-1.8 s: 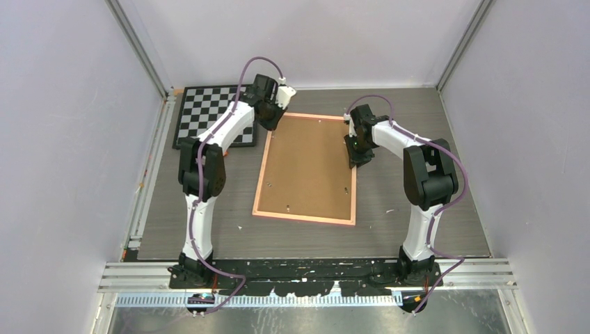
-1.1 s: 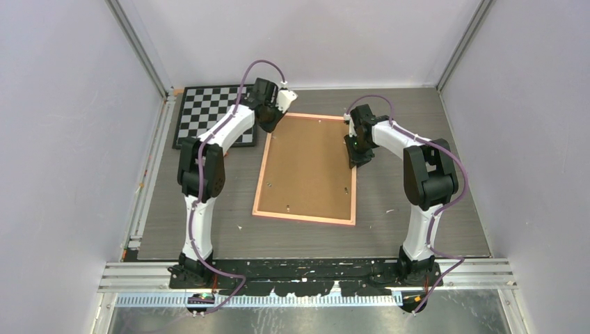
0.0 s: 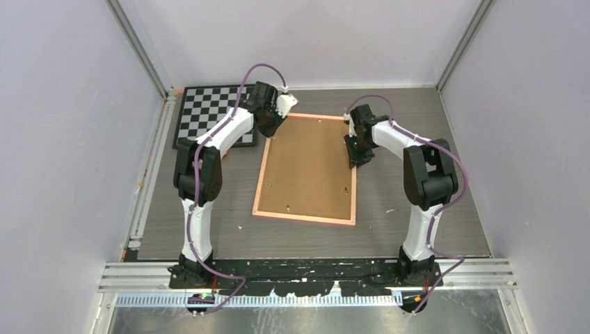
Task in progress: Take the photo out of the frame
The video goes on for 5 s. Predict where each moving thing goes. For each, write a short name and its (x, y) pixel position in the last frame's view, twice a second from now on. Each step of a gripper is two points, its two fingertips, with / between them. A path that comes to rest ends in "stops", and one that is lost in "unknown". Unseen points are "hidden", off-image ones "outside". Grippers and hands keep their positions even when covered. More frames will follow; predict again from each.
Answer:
pink picture frame with photo: (309, 166) (309, 166) (309, 166) (309, 166) (316, 163) (335, 155) (335, 155) (334, 156) (332, 163) (332, 170) (335, 181)
orange-handled screwdriver: (270, 131) (272, 132) (274, 132) (277, 137) (268, 142) (261, 142) (240, 137) (229, 137) stops
robot's left gripper: (272, 132)/(275, 135) (274, 133)/(277, 135) (277, 132)/(280, 134) (288, 139)/(290, 141) (269, 143)/(271, 145) (265, 143)/(268, 145) (244, 135)/(247, 136) (233, 139)/(236, 139) stops
robot's right gripper: (351, 168)/(356, 167) (351, 168)/(356, 167) (351, 168)/(356, 167) (351, 168)/(356, 167) (356, 165)/(360, 164) (363, 136)/(375, 131) (301, 142)/(314, 135) (284, 166)/(295, 159) (288, 168)/(293, 163) (292, 205)/(294, 199) (321, 226)/(320, 219)

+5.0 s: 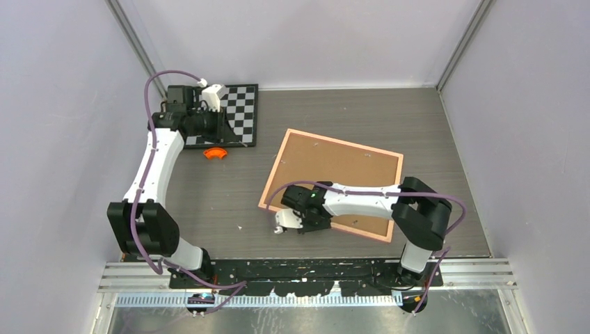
pink picture frame with photo: (336, 182) (336, 181) (336, 180) (336, 180) (336, 180) (329, 177) (323, 174) stops
orange-handled screwdriver: (233, 137) (255, 144) (277, 151) (281, 149) (281, 149) (276, 148) (269, 148) (269, 146) (269, 145) (267, 147) (266, 150)
robot's left gripper: (234, 138)/(237, 138) (259, 149)/(262, 150) (279, 152)/(282, 154) (283, 150)/(285, 152) (282, 150)/(284, 153) (279, 149)/(281, 152) (269, 149)/(271, 151) (272, 145)/(274, 147) (270, 144)/(272, 147) (269, 146)/(271, 148) (269, 150)/(271, 152)
robot's right gripper: (323, 225)/(322, 219) (324, 199)/(332, 173) (380, 179)/(402, 171) (381, 196)/(402, 194) (380, 195)/(401, 195) (371, 193)/(392, 194) (364, 185)/(384, 186) (335, 171)/(353, 168) (328, 179)/(345, 176) stops

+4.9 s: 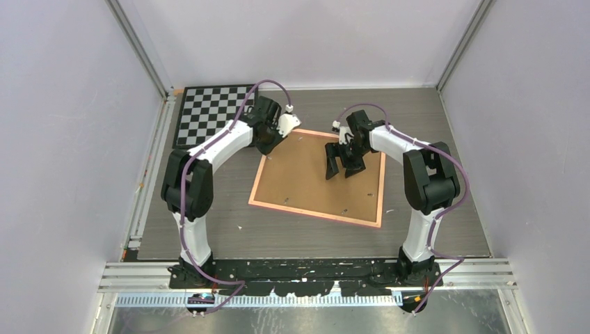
orange-handled screwdriver: (266, 149) (266, 150) (266, 150) (267, 151) (274, 154) (278, 157) (238, 142) (206, 156) (211, 166) (215, 171) (215, 171)
robot's left gripper: (268, 149)/(270, 152) (269, 151)/(271, 154) (269, 151)/(271, 154) (270, 152)/(272, 155) (276, 155)/(278, 158) (279, 157)/(282, 159) (242, 143)/(244, 144) (206, 163)/(208, 162) (214, 168)/(216, 166) (213, 175)/(219, 165) (208, 176)/(218, 158)

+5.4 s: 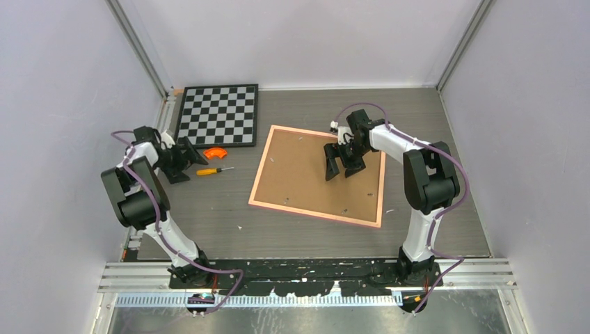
pink picture frame with photo: (322, 173) (322, 173) (322, 173) (322, 173) (322, 173) (322, 172) (313, 166) (309, 159) (311, 156) stops
robot's left gripper: (189, 178)/(206, 163) (179, 147)/(203, 147) (263, 164)/(272, 190) (306, 200)/(304, 224) (310, 210)/(309, 214) (310, 207)/(309, 215) (304, 203)/(304, 205) (305, 190)/(305, 192) (309, 182)/(309, 184) (311, 180)/(311, 181) (311, 177)/(311, 179)
robot's right gripper: (328, 179)/(345, 176) (335, 170)/(353, 166) (362, 146)/(386, 142) (382, 148)/(409, 152) (377, 163)/(401, 167) (378, 168)/(402, 166) (374, 179)/(395, 171) (368, 214)/(382, 192) (358, 196)/(364, 169) (337, 190)/(336, 162) (332, 190)/(329, 165)

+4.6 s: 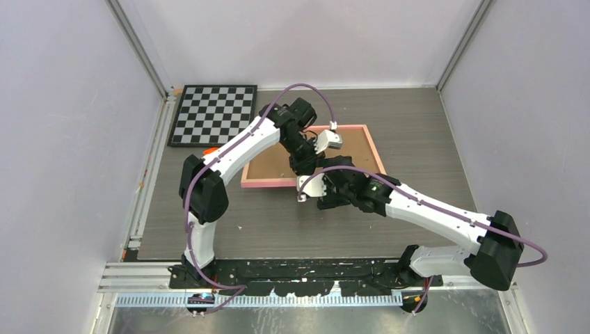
pink picture frame with photo: (312, 155) (312, 153) (313, 152) (314, 153) (317, 150) (320, 151) (327, 157) (332, 162) (335, 166) (341, 169) (346, 169)
robot's left gripper: (311, 180)/(311, 181) (310, 177)/(311, 179) (311, 175)/(312, 178) (291, 121)/(303, 142) (247, 102)/(268, 117) (249, 120)/(259, 149) (271, 145)/(267, 179) (283, 144)/(278, 173) (287, 155)/(282, 175) (287, 158)/(285, 164) (289, 161)/(288, 168)
robot's right gripper: (336, 189)/(335, 161) (331, 190)/(329, 166) (330, 174)/(330, 167) (335, 172)/(335, 165) (343, 159)/(345, 151) (343, 164)/(345, 156) (344, 168)/(346, 160) (343, 172)/(344, 164) (344, 175)/(345, 166) (345, 179)/(346, 170) (349, 179)/(361, 150)

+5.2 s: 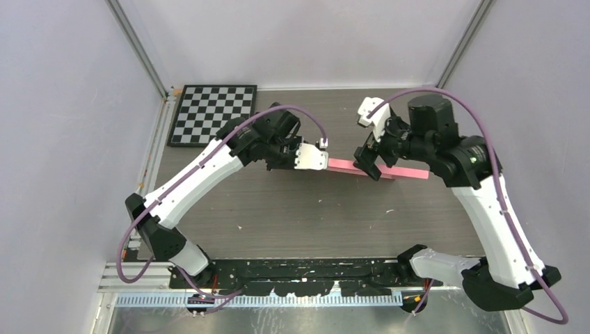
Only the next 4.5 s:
pink picture frame with photo: (348, 167) (317, 130) (302, 114) (303, 137) (307, 155) (311, 169) (312, 177) (316, 177) (324, 176) (324, 176)
robot's left gripper: (289, 158)/(288, 164) (285, 133)/(287, 138) (267, 115)/(272, 116) (275, 139)/(277, 136) (268, 165)/(271, 163) (274, 194)/(276, 191) (259, 206)/(276, 197) (265, 204)/(282, 201) (270, 201)/(283, 201) (268, 194)/(282, 195)
robot's right gripper: (354, 163)/(370, 133) (360, 136)/(385, 111) (362, 129)/(386, 119) (363, 137)/(385, 130) (366, 156)/(386, 157) (367, 165)/(386, 172) (364, 172)/(383, 181) (362, 177)/(381, 187) (363, 178)/(381, 187) (366, 180)/(380, 186)

